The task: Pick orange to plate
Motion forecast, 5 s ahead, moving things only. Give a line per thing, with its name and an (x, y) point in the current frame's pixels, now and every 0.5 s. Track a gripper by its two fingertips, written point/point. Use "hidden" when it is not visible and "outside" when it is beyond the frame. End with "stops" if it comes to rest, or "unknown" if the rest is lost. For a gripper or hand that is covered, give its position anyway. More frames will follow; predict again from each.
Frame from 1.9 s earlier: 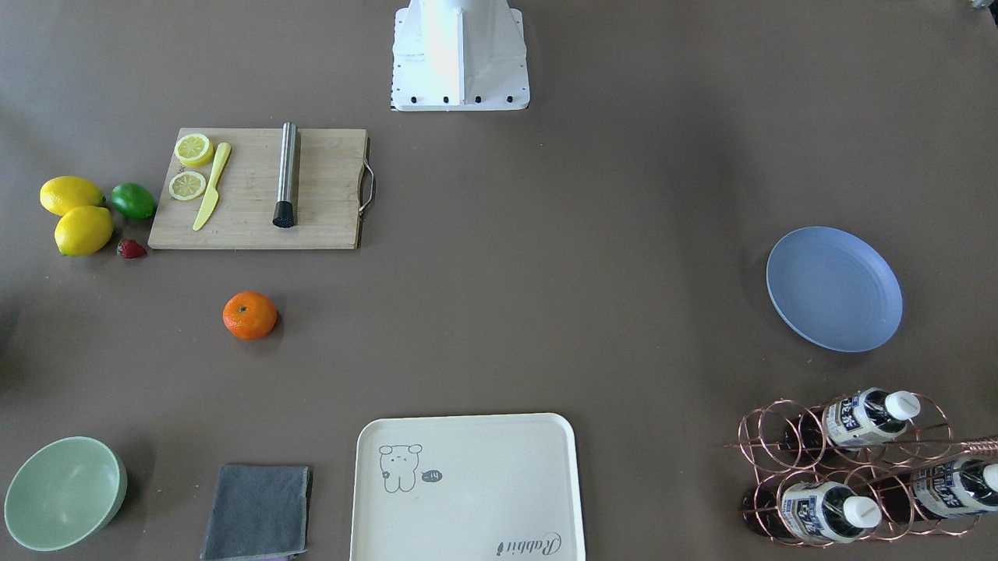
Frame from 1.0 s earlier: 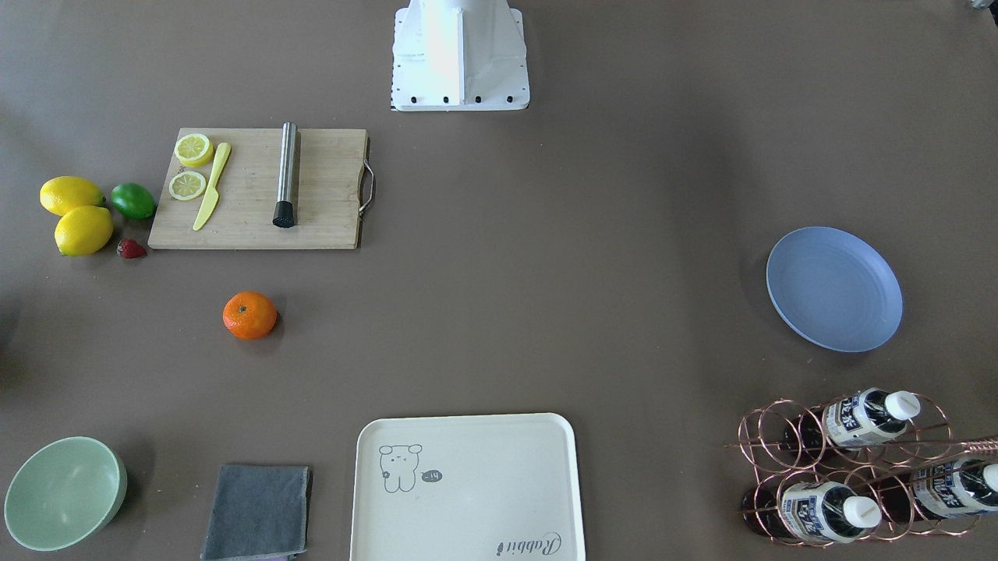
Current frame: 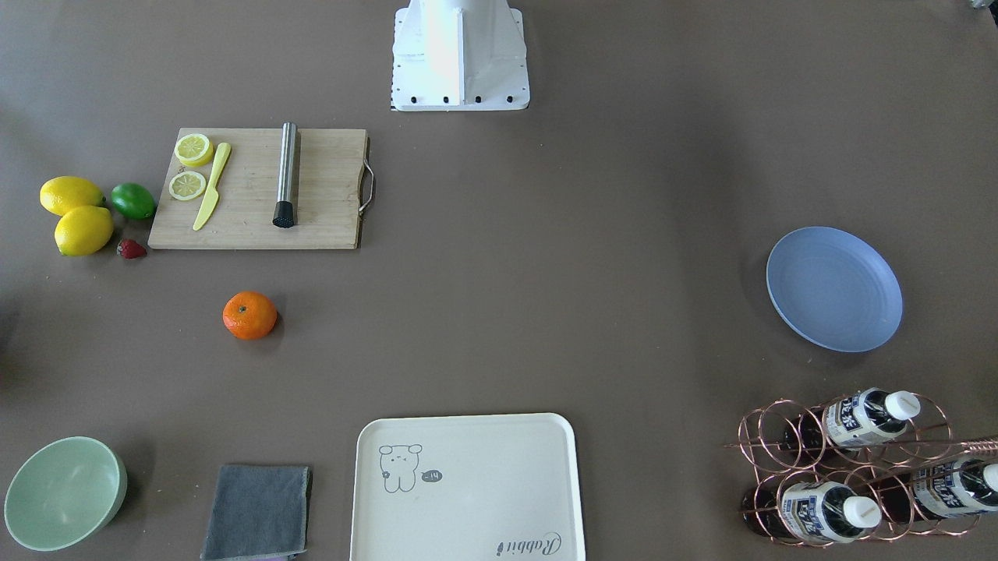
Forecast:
robot's left gripper: outside outside outside outside outside outside outside outside outside/(955, 255) (955, 279)/(906, 266) (911, 292)/(864, 277)

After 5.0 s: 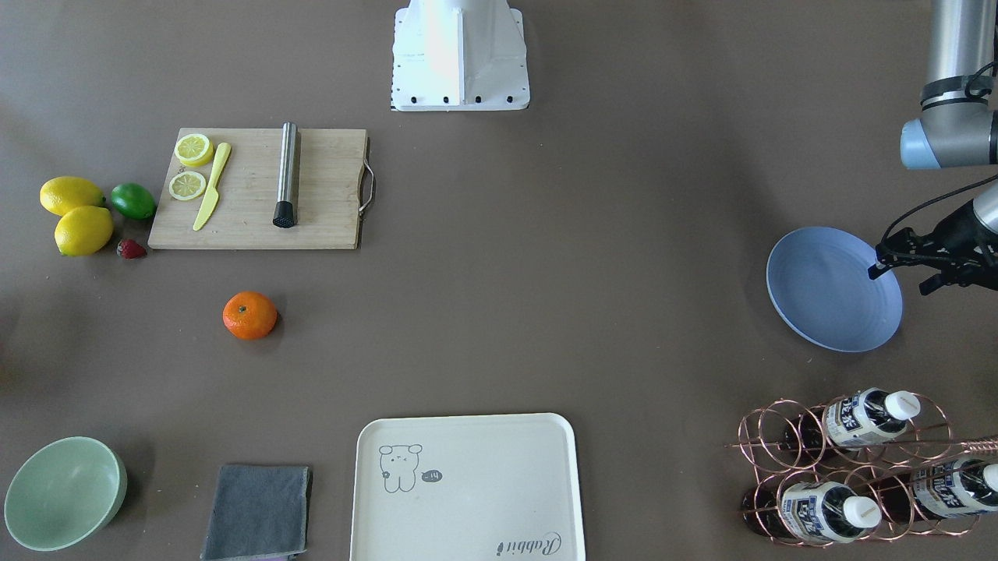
blue plate: (834, 288) (834, 288) (831, 283) (826, 275) (820, 268) (798, 262) (765, 257) (732, 253) (617, 252) (497, 252) (483, 248)
robot's left gripper: (909, 292)/(862, 277) (901, 294)/(854, 279) (902, 292)/(855, 278) (890, 291)/(861, 282) (870, 285)/(862, 283) (869, 273)/(867, 272) (860, 261)/(858, 260) (793, 258)/(791, 257) (663, 259)/(660, 259) (556, 251)/(554, 250) (516, 236)/(514, 236)
robot's right gripper: outside outside outside outside outside outside outside (89, 293)/(20, 299) (181, 305)/(114, 311) (243, 306)/(179, 309) (256, 308)/(194, 310)

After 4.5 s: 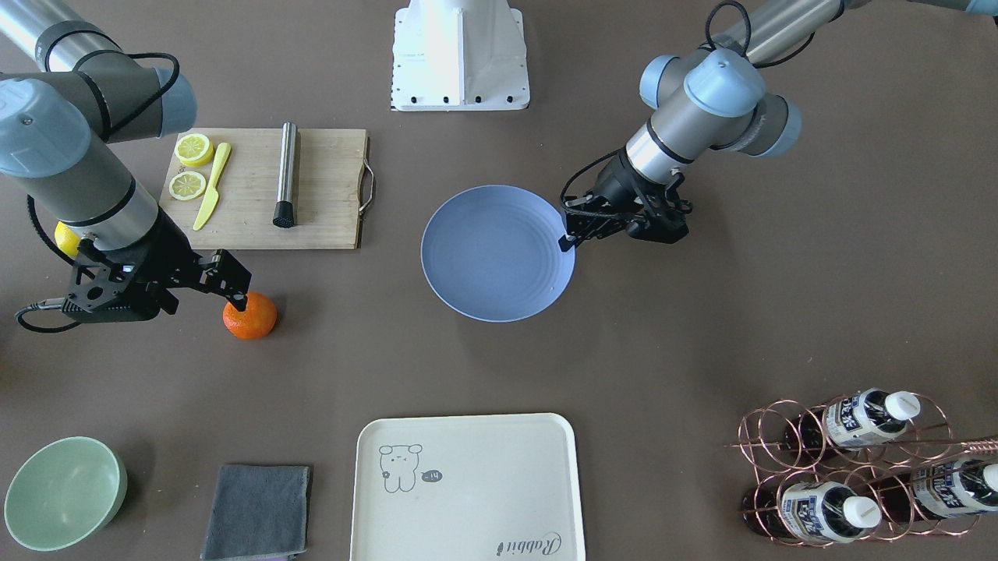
blue plate: (497, 252) (483, 248) (469, 244) (455, 240) stops
orange: (249, 315) (249, 315) (249, 315) (250, 315) (251, 315) (257, 314) (267, 312) (277, 310) (346, 285) (415, 254) (432, 250)
robot's left gripper: (557, 251)/(555, 251) (516, 237)/(514, 236) (519, 234)/(505, 232) (539, 234)/(494, 228) (541, 236)/(497, 231) (542, 237)/(498, 232) (542, 237)/(497, 232) (576, 258)/(529, 249) (653, 280)/(601, 267) (741, 288)/(687, 275) (766, 288)/(713, 277)
robot's right gripper: (242, 306)/(178, 309) (256, 308)/(194, 310) (261, 308)/(200, 309) (263, 327)/(205, 328) (275, 325)/(219, 326) (288, 317)/(233, 319) (283, 321)/(239, 323) (299, 315)/(254, 318) (379, 288)/(335, 294) (440, 257)/(397, 262) (471, 229)/(431, 234)

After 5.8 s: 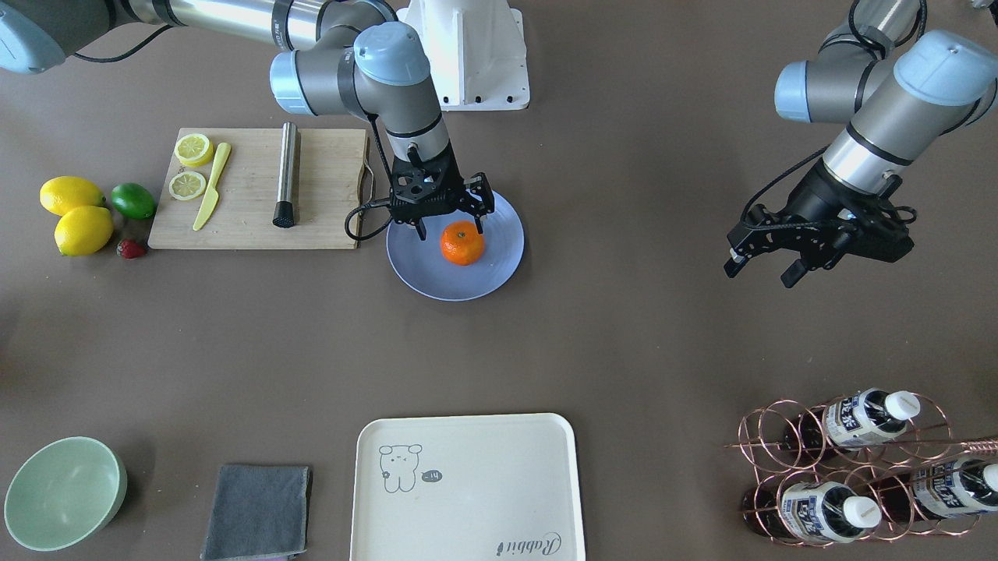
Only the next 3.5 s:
robot's left gripper: (774, 287)/(721, 277) (881, 271)/(824, 257) outside outside outside outside stops
robot's right gripper: (479, 232)/(427, 238) (419, 220)/(361, 222) (236, 251)/(168, 256) (18, 254)/outside outside outside stops

